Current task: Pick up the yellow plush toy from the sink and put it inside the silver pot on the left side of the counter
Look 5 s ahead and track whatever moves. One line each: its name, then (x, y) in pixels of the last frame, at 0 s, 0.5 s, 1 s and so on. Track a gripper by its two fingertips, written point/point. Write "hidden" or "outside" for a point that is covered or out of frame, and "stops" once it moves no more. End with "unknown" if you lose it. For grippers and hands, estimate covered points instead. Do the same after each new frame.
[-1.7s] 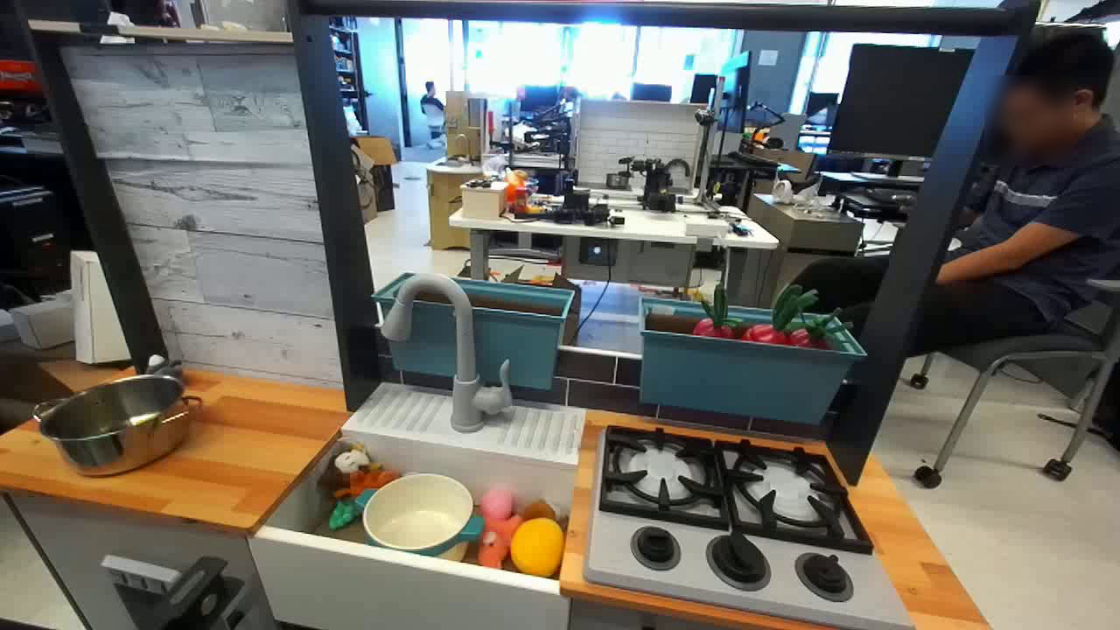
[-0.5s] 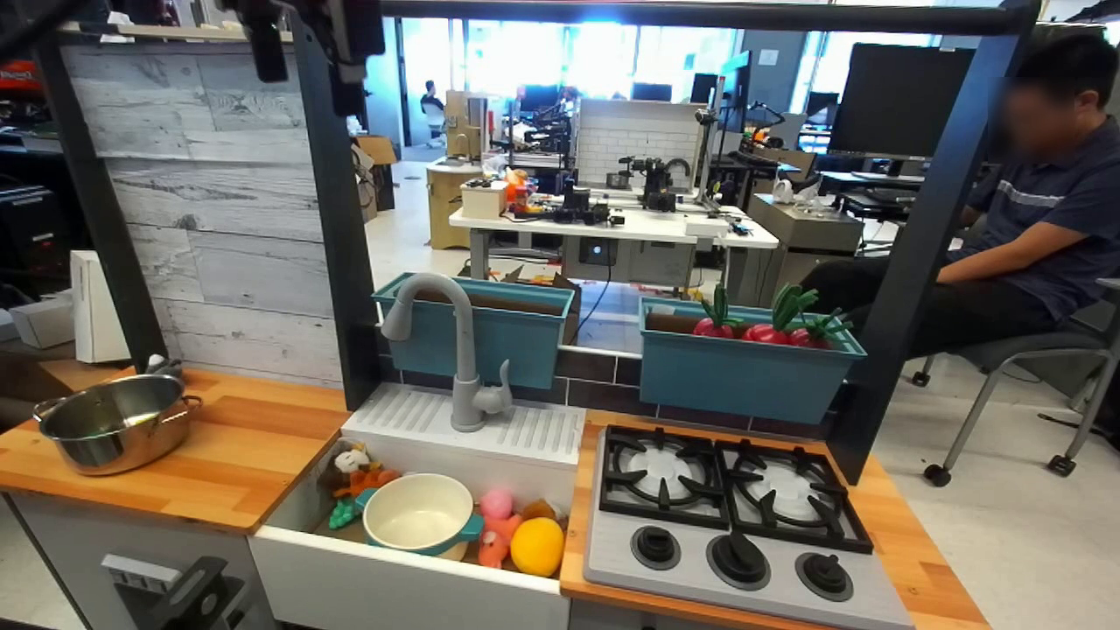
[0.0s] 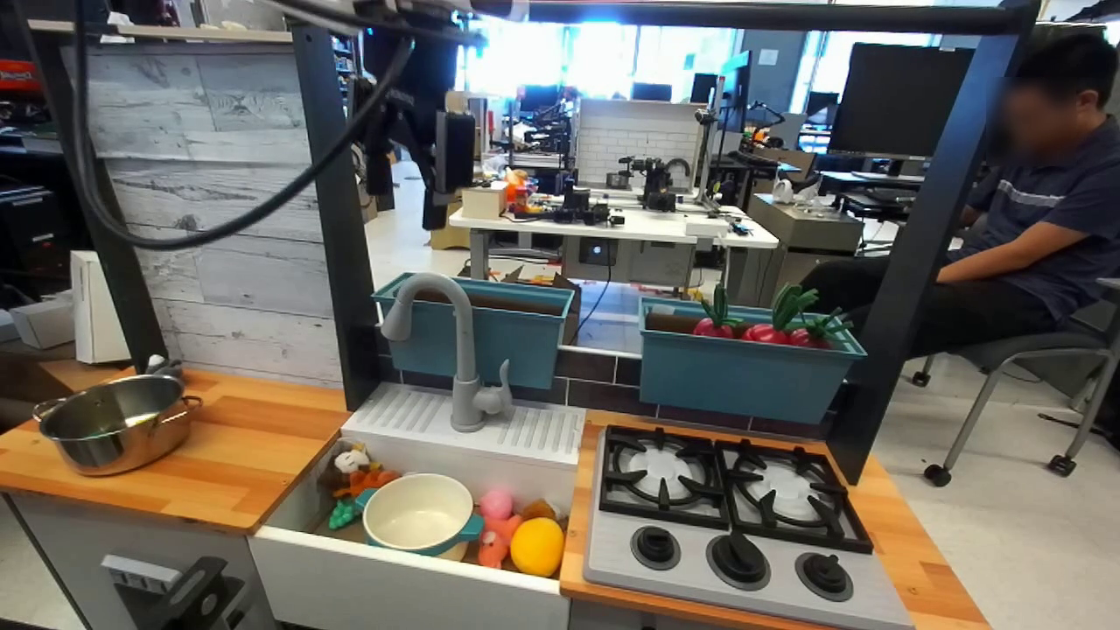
yellow plush toy: (537, 546) (537, 546) (537, 546) (537, 546) (537, 546) (537, 545) (542, 538) (546, 529) stops
gripper: (433, 229)/(381, 199) (431, 387)/(393, 351) (510, 496)/(470, 448) (557, 529)/(520, 474) (526, 579)/(495, 523) (528, 576)/(501, 522) (532, 583)/(510, 539) (529, 569)/(523, 558) (524, 560)/(524, 560) (510, 567)/(510, 567) (512, 541)/(512, 541)

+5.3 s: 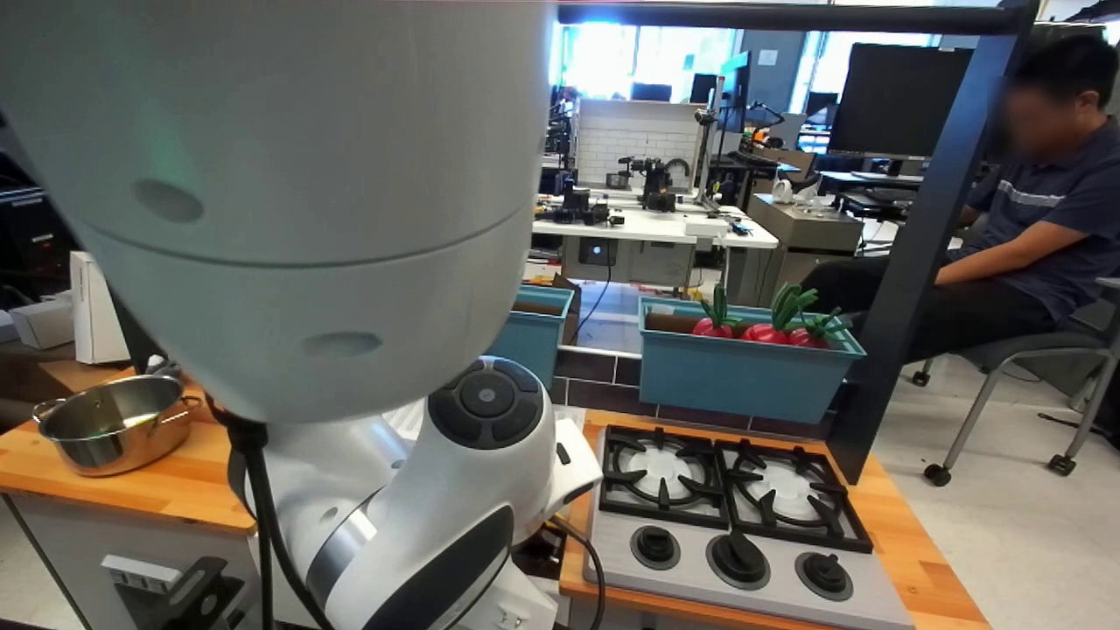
yellow plush toy: hidden hidden (542, 532) (540, 540) (538, 546) (539, 536) (541, 538) (537, 536) (517, 548) (485, 548) (480, 541)
pink plush toy: hidden hidden hidden hidden (485, 532) (485, 532) (485, 532) (483, 531) (477, 529) (461, 525) (462, 526)
gripper: (509, 548)/(508, 548) (526, 515)/(492, 499) (550, 507)/(495, 475) (546, 522)/(491, 492) (550, 534)/(493, 500) (554, 520)/(505, 481) (559, 521)/(524, 489) (565, 508)/(557, 500) (555, 524)/(554, 523) (540, 576)/(510, 559) (536, 555)/(475, 528)

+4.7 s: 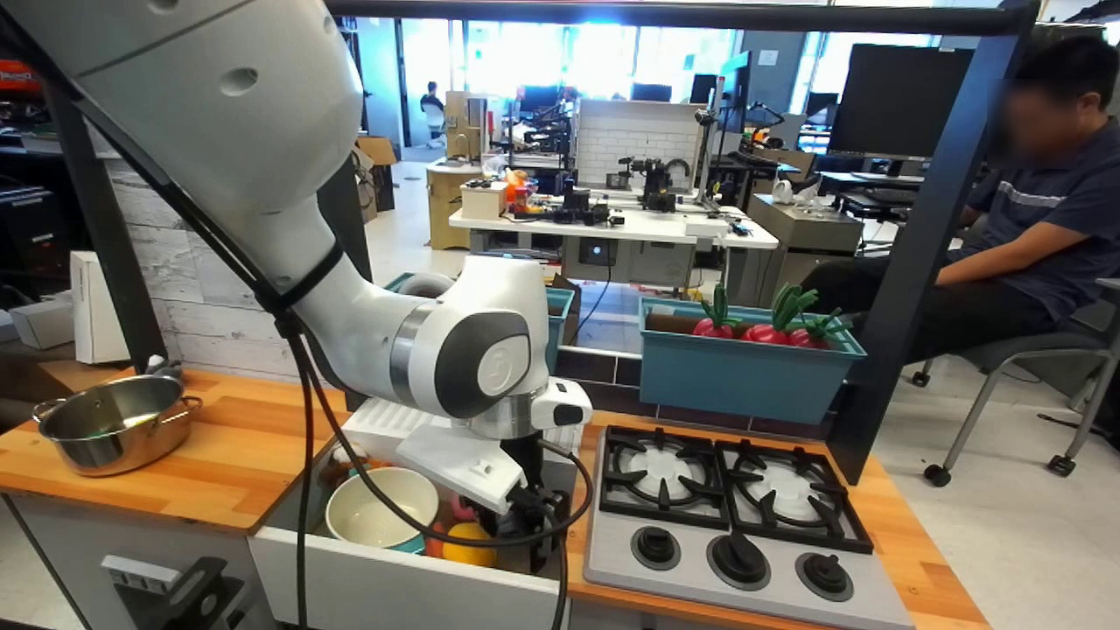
yellow plush toy: (469, 548) (489, 536) (499, 537) (497, 534) (497, 535) (494, 534) (498, 543) (505, 554) (537, 548) (501, 529) (404, 470)
teal and cream saucepan: (381, 513) (399, 514) (399, 515) (402, 515) (404, 515) (408, 513) stops
gripper: (538, 568)/(493, 544) (531, 556)/(465, 531) (519, 585)/(444, 557) (524, 554)/(457, 522) (527, 545)/(463, 513) (526, 532)/(485, 510) (516, 526)/(504, 519) (510, 548)/(501, 544) (548, 533)/(538, 530) (515, 516)/(505, 514) (415, 462)/(404, 460)

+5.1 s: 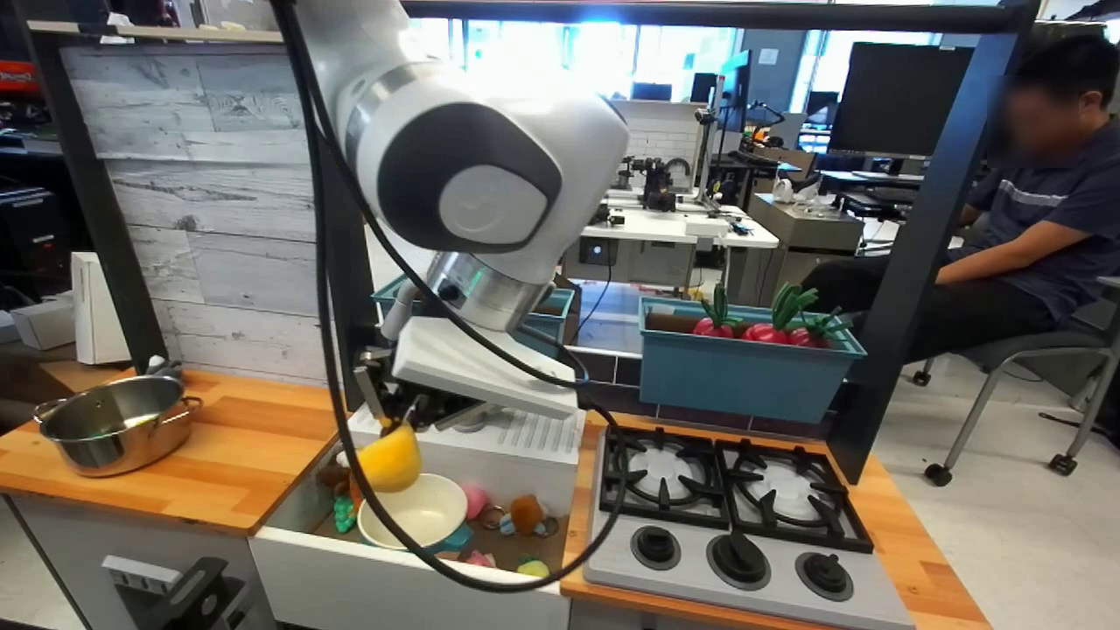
yellow plush toy: (389, 460) (280, 363) (122, 377) (39, 365) (7, 331) (91, 327) (161, 329) (143, 357) (119, 388) (107, 412) (119, 415)
gripper: (399, 448)/(388, 446) (299, 353)/(288, 351) (150, 351)/(135, 349) (52, 363)/(34, 362) (20, 317)/(2, 315) (133, 278)/(120, 277) (178, 315)/(167, 314) (159, 346)/(147, 346) (162, 364)/(137, 364) (178, 370)/(100, 368) (181, 369)/(95, 367)

